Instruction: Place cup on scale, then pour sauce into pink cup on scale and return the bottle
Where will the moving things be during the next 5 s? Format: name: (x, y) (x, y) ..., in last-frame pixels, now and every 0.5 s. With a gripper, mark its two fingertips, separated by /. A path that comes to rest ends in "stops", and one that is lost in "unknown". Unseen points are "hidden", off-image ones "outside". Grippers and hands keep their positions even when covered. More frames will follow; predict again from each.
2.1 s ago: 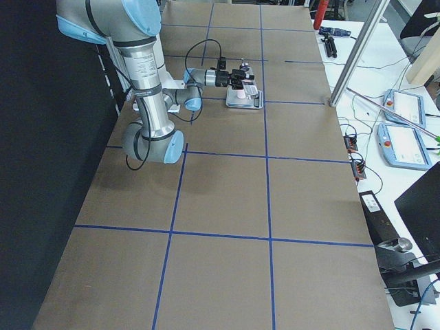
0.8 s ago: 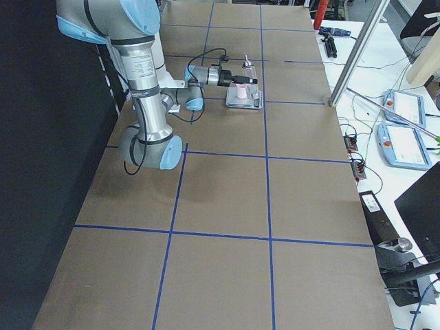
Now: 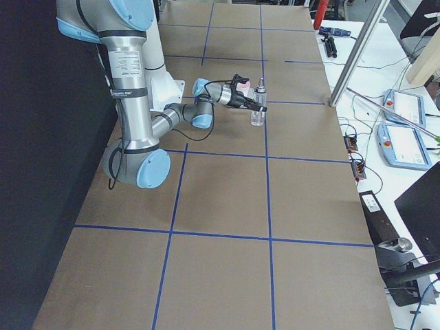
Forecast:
clear glass sauce bottle with metal spout: (259, 104) (258, 111) (257, 119) (256, 127) (255, 136) (253, 137) (250, 139) (249, 140) (248, 140) (246, 142) (245, 143)
robot's right gripper: (261, 106)/(266, 110) (261, 104)/(265, 111) (262, 109)/(264, 119) (261, 124)/(262, 134) (260, 134)/(260, 144) (257, 138)/(257, 148) (254, 139)/(255, 148) (254, 138)/(254, 148) (253, 139)/(253, 148) stops

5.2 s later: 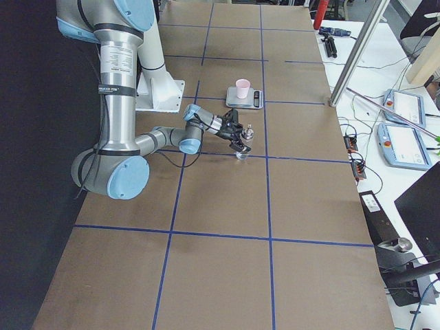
robot's right gripper: (249, 136)/(250, 150) (245, 134)/(246, 148) (238, 133)/(240, 147) (230, 126)/(232, 141) (230, 115)/(232, 131) (238, 125)/(243, 142) (247, 151)/(249, 171) (251, 157)/(254, 179) (244, 175)/(249, 197) (240, 179)/(242, 202) (242, 181)/(242, 205)

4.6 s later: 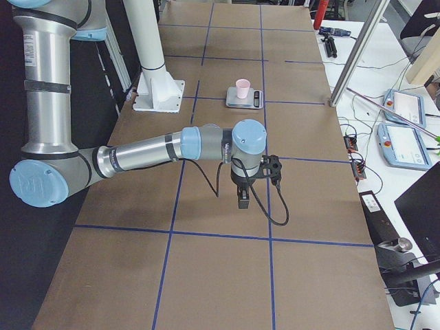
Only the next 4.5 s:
robot's right gripper: (240, 180)/(242, 204) (242, 181)/(242, 206) (241, 185)/(240, 209) (240, 191)/(238, 215) (243, 192)/(241, 215) stops

